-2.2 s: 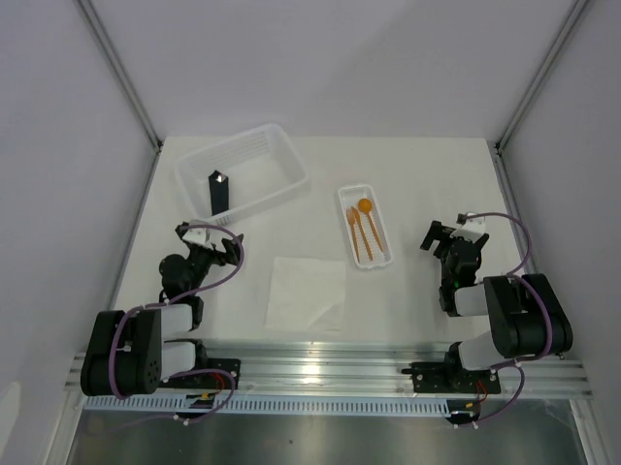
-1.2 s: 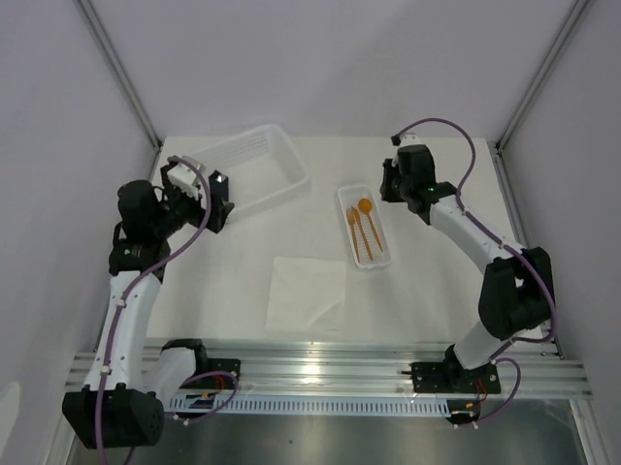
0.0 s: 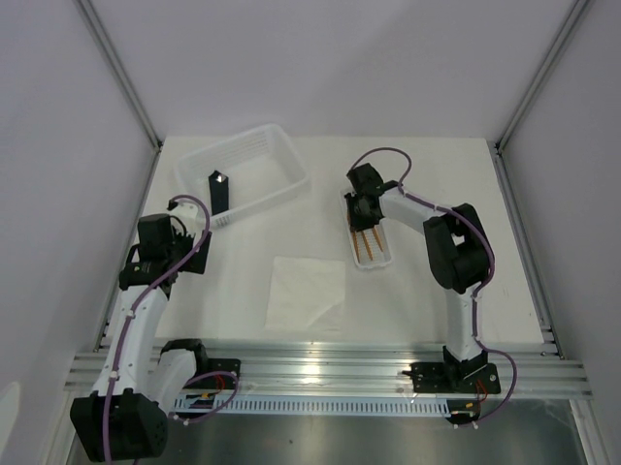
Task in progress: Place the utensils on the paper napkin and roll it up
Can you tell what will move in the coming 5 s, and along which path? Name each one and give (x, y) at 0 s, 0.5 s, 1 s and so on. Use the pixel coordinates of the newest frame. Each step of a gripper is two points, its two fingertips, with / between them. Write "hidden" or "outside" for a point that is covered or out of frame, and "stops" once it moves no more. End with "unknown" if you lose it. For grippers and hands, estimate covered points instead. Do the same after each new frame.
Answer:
orange fork: (354, 233) (357, 234) (345, 245) (320, 267) (296, 289) stops
robot's left gripper: (164, 250)/(199, 257) (164, 250)/(199, 257) (164, 251)/(199, 257) (165, 254)/(200, 261) (165, 254)/(199, 260) (165, 255)/(199, 261) (165, 255)/(199, 262) (165, 256)/(199, 262) (158, 261)/(193, 267) (137, 282)/(172, 287) (129, 278)/(165, 279)
robot's right gripper: (352, 230)/(356, 230) (356, 229)/(356, 229) (350, 203)/(350, 203) (296, 274)/(296, 274) (292, 284)/(292, 284) (292, 284)/(292, 284) (292, 287)/(295, 285) (284, 277)/(292, 272) (350, 208)/(358, 207) (361, 228)/(368, 227) (363, 230)/(363, 230)

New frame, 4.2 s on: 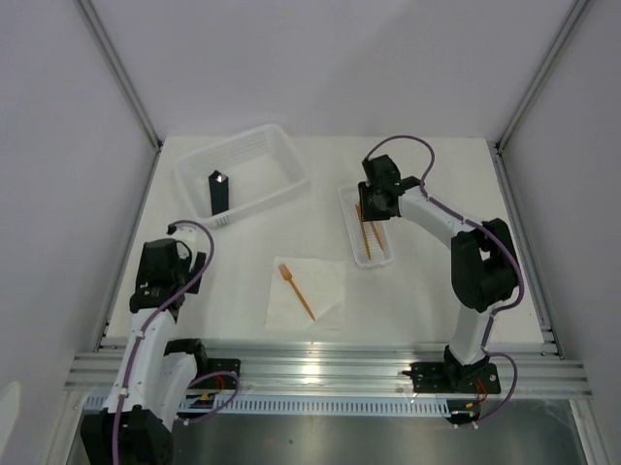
orange knife: (363, 232) (363, 228) (364, 225) (317, 246) (305, 275) (303, 286) stops
robot's left gripper: (151, 272)/(186, 277) (132, 280)/(167, 283) (129, 279)/(165, 279) (138, 280)/(175, 281) (141, 280)/(178, 281) (140, 281)/(176, 282) stops
robot's right gripper: (363, 219)/(370, 218) (360, 233)/(367, 232) (363, 229)/(363, 229) (330, 222)/(330, 222) (306, 279)/(306, 279) (305, 285)/(305, 285) stops

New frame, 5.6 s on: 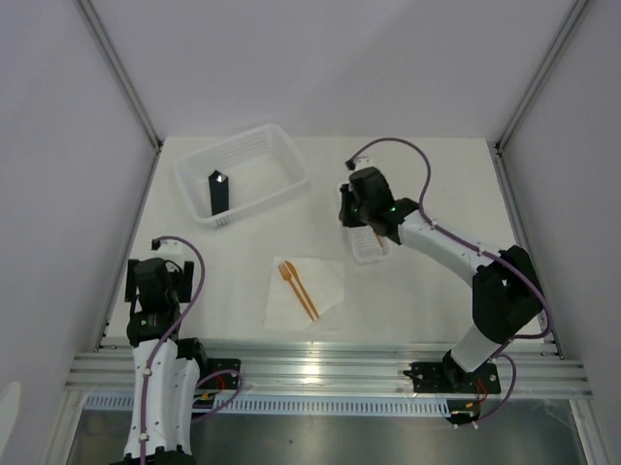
orange spoon: (370, 217) (370, 217) (370, 217) (369, 216) (341, 198) (306, 264) (306, 275) (303, 280) stops
robot's left gripper: (138, 284)/(175, 285) (144, 262)/(182, 268) (164, 270)/(200, 279) stops
robot's right gripper: (340, 217)/(343, 217) (361, 212)/(363, 212) (367, 217)/(372, 216) (368, 219)/(368, 219) (357, 188)/(357, 188) (308, 268)/(308, 268) (307, 276)/(307, 276) (304, 278)/(304, 278) (301, 281)/(301, 281) stops

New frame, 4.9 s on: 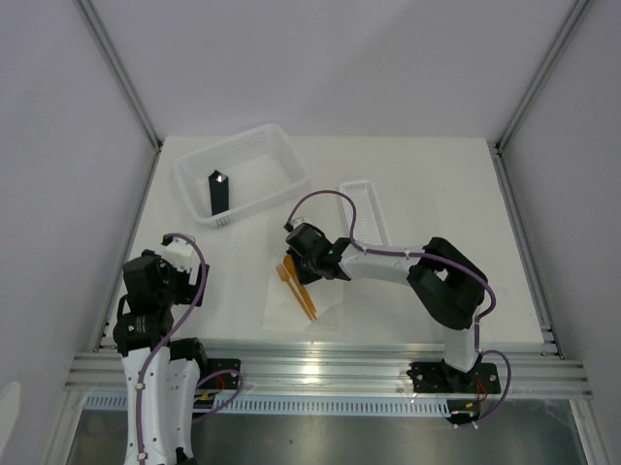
robot's left gripper: (164, 274)/(199, 282) (164, 274)/(199, 282) (164, 275)/(199, 283) (165, 273)/(199, 282) (222, 242)/(235, 258) (259, 257)/(263, 274) (263, 258)/(265, 274) (262, 259)/(265, 275) (293, 263)/(292, 281) (268, 265)/(268, 286) (297, 294)/(292, 308)
robot's right gripper: (299, 278)/(299, 278) (301, 278)/(301, 278) (301, 277)/(301, 277) (306, 275)/(309, 274) (351, 292)/(353, 292) (346, 330)/(346, 330) (333, 328)/(333, 328) (311, 309)/(311, 309) (310, 307)/(310, 307) (307, 299)/(307, 299) (309, 301)/(309, 301)

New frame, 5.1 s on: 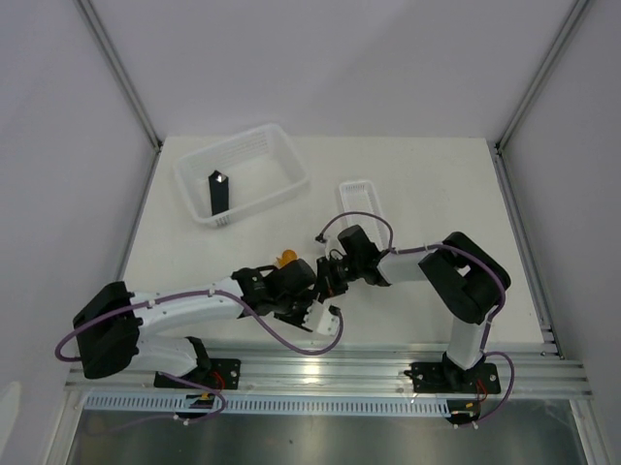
robot's left gripper: (305, 300)/(299, 314) (312, 314)/(312, 316) (307, 311)/(306, 314) stops
robot's right gripper: (309, 300)/(309, 300) (310, 297)/(310, 297) (310, 295)/(310, 295) (316, 283)/(316, 283) (345, 265)/(345, 265) (342, 278)/(342, 278) (327, 281)/(327, 281) (323, 287)/(323, 287) (317, 284)/(317, 284) (321, 277)/(321, 277) (321, 269)/(321, 269)

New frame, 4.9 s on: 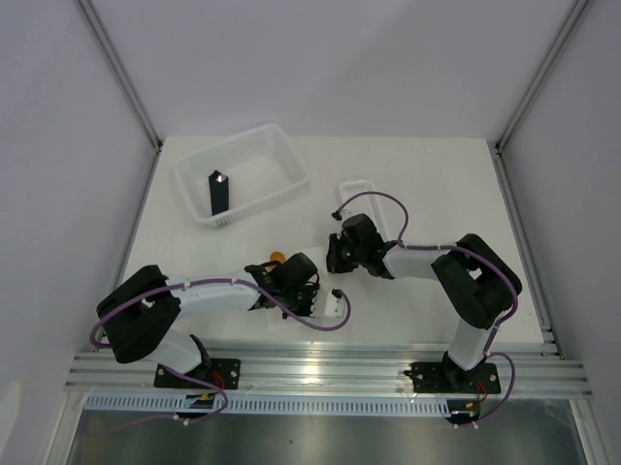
robot's left gripper: (308, 309)/(307, 313) (308, 308)/(307, 312) (308, 308)/(307, 312) (306, 305)/(305, 310) (299, 282)/(299, 290) (298, 277)/(291, 291) (289, 284)/(287, 287) (288, 290)/(288, 290) (287, 298)/(287, 298) stops
robot's right gripper: (322, 268)/(322, 268) (315, 275)/(315, 275) (311, 282)/(311, 282) (312, 288)/(312, 288) (312, 287)/(312, 287) (312, 287)/(312, 287) (312, 287)/(312, 287) (315, 280)/(315, 280) (319, 296)/(319, 296) (320, 298)/(320, 298) (319, 292)/(319, 292)

